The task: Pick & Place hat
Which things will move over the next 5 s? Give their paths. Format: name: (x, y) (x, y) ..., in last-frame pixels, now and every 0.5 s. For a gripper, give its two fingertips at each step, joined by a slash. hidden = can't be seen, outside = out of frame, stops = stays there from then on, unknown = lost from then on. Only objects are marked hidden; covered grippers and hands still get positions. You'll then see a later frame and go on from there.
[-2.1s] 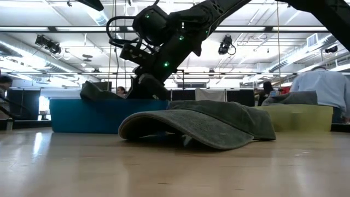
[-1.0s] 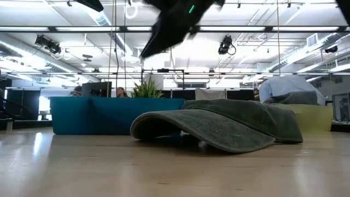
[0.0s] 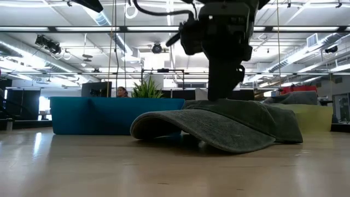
blue plastic bin: (117, 116) (117, 116) (117, 116) (117, 116) (118, 116) (120, 116) (120, 116) (117, 116) (113, 116) (108, 116) (108, 116)
dark green baseball cap: (220, 125) (235, 129) (223, 94) (183, 63) (147, 77) (131, 79) (124, 88) (120, 97) (114, 96) (108, 95) (108, 95)
robot's right gripper: (213, 99)/(215, 106) (226, 131)/(228, 133) (261, 86)/(261, 86) (188, 49)/(188, 49) (161, 72)/(161, 72) (139, 59)/(139, 59) (149, 97)/(149, 96) (144, 92)/(140, 88) (146, 88)/(139, 79) (209, 32)/(201, 29) outside

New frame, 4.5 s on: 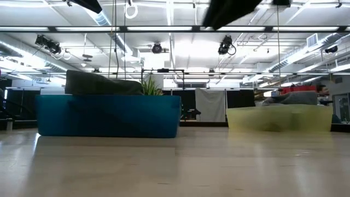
dark green baseball cap: hidden hidden hidden hidden hidden (320, 102) (250, 88) (202, 77) (187, 73) (199, 68) (174, 70)
robot's left gripper: (100, 12)/(101, 10) (100, 12)/(101, 10) (100, 12)/(101, 10) (100, 12)/(101, 11) (100, 12)/(101, 11) (100, 12)/(101, 10) (131, 16)/(131, 13) (167, 29)/(165, 26) (173, 47)/(173, 41) (171, 61)/(170, 58) (161, 58)/(161, 58)
robot's right gripper: (209, 32)/(201, 29) outside outside outside outside (349, 67)/(348, 67) (226, 54)/(226, 54) (199, 57)/(199, 57) (182, 47)/(182, 47) (180, 45)/(180, 45) (191, 49)/(187, 46)

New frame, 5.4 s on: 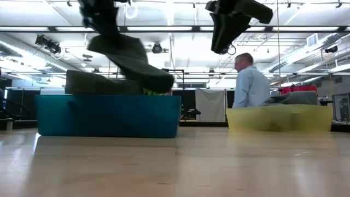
blue plastic bin: (108, 116) (108, 116) (116, 116) (118, 116) (116, 116) (120, 115) (130, 116) stops
dark green baseball cap: (108, 95) (108, 101) hidden hidden (118, 108) (114, 103) (119, 105) stops
dark green baseball cap: (130, 63) (121, 81) (128, 88) (130, 89) (118, 88) (118, 83) stops
robot's left gripper: (122, 47)/(123, 47) (114, 69)/(114, 69) (116, 89)/(117, 90) (115, 90)/(118, 92) (114, 88)/(116, 90) (107, 72)/(109, 74) (98, 46)/(100, 45) (73, 19)/(73, 16) outside outside outside
robot's right gripper: (216, 52)/(213, 50) (210, 51)/(208, 49) (208, 51)/(205, 49) (165, 60)/(165, 60) (161, 108)/(161, 108) (166, 114)/(166, 114) (172, 61)/(172, 61) (209, 12)/(209, 13) (227, 24)/(227, 24) (240, 20)/(240, 20) (256, 49)/(256, 49)

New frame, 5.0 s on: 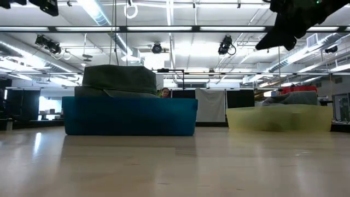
robot's left gripper: outside (70, 4)/outside (81, 34)/(74, 30) (85, 43)/(80, 39) (86, 43)/(80, 39) stops
robot's right gripper: (256, 49)/(256, 49) (260, 36)/(260, 36) (257, 53)/(257, 53) (266, 59)/(266, 60) (271, 58)/(271, 58) (284, 69)/(284, 69) (289, 70)/(289, 71) (283, 72)/(282, 72) (281, 68)/(281, 69) (281, 61)/(281, 62) (281, 61)/(280, 62)

